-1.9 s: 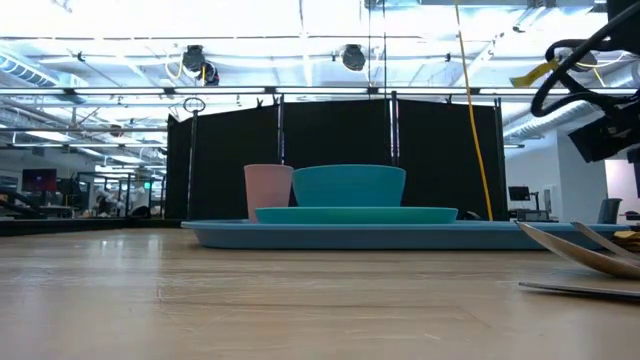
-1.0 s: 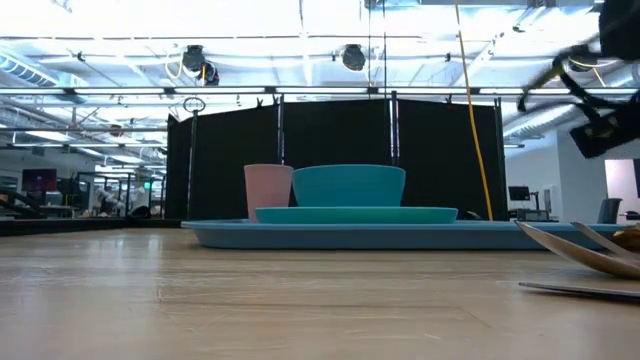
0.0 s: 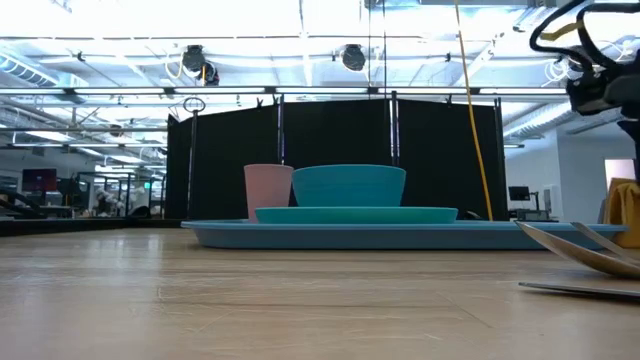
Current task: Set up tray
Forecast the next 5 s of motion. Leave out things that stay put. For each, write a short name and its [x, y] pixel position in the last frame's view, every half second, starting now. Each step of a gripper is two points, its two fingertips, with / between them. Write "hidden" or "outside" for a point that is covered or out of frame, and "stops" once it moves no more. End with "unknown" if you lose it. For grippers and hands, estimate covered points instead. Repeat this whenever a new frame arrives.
yellow cloth napkin: [624, 214] [614, 203] [568, 168] [521, 134] [483, 140] [446, 147] [471, 198] [484, 211] [472, 215] stops
right gripper: outside [598, 181]/[604, 184] [543, 134]/[548, 137] [488, 87]/[493, 90] [469, 93]/[474, 96] [451, 100]/[456, 103] [479, 178]/[485, 180] [491, 208]/[498, 210] [490, 210]/[502, 213] [459, 190]/[476, 194] [459, 200]/[479, 201]

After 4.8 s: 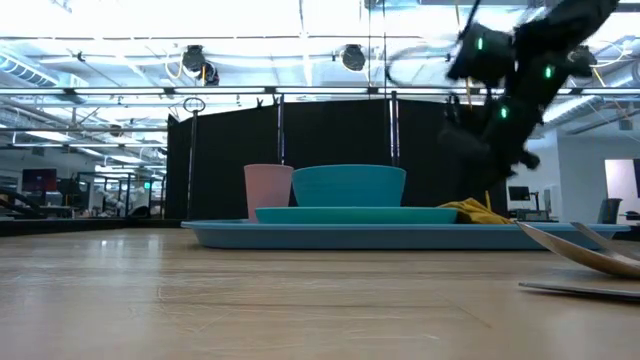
yellow cloth napkin: [472, 215] [468, 218] [465, 221] stops
right gripper: [457, 196]/[476, 197] [463, 206]/[482, 207] [469, 217]/[489, 218] [473, 221]/[493, 222] [471, 201]/[487, 205] [468, 180]/[481, 187] [458, 161]/[468, 166] [439, 110]/[445, 114] [450, 89]/[455, 94] outside outside

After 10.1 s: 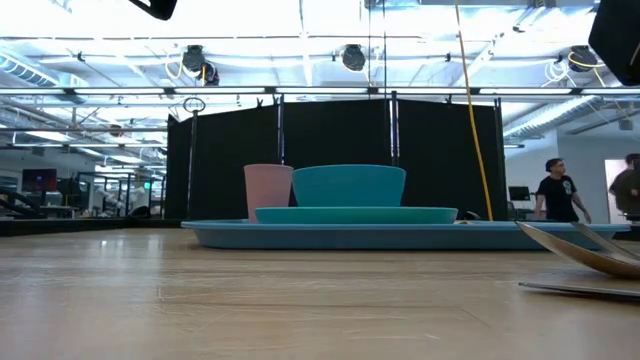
metal knife: [583, 290] [583, 290] [583, 290] [585, 298] [557, 288] [555, 288] [553, 287] [541, 259] [541, 260] [545, 270] [545, 270]

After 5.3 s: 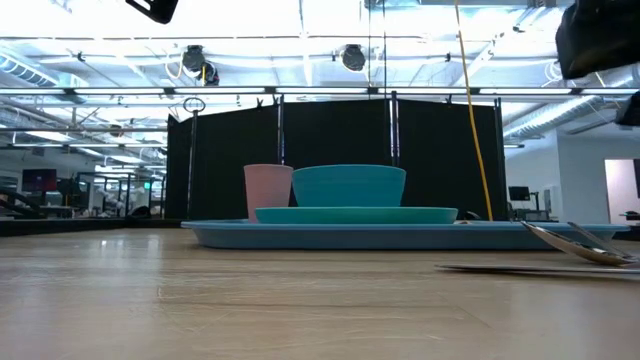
metal knife: [545, 270] [545, 270] [545, 270] [546, 269] [549, 267] [551, 266] [549, 267] [540, 272] [538, 281] stops

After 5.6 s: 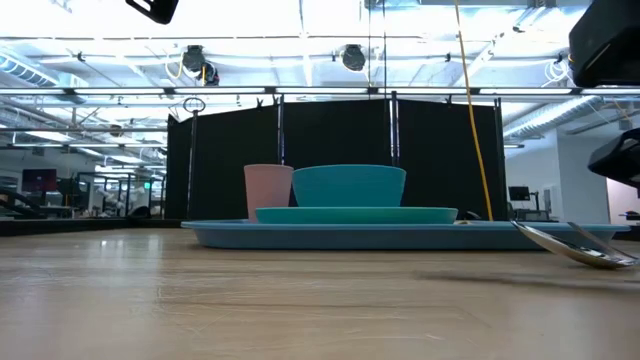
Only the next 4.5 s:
metal knife: [532, 277] [531, 284] [530, 274] [529, 269] [533, 265] [540, 261] [544, 260] [545, 261] [542, 263] [540, 265]

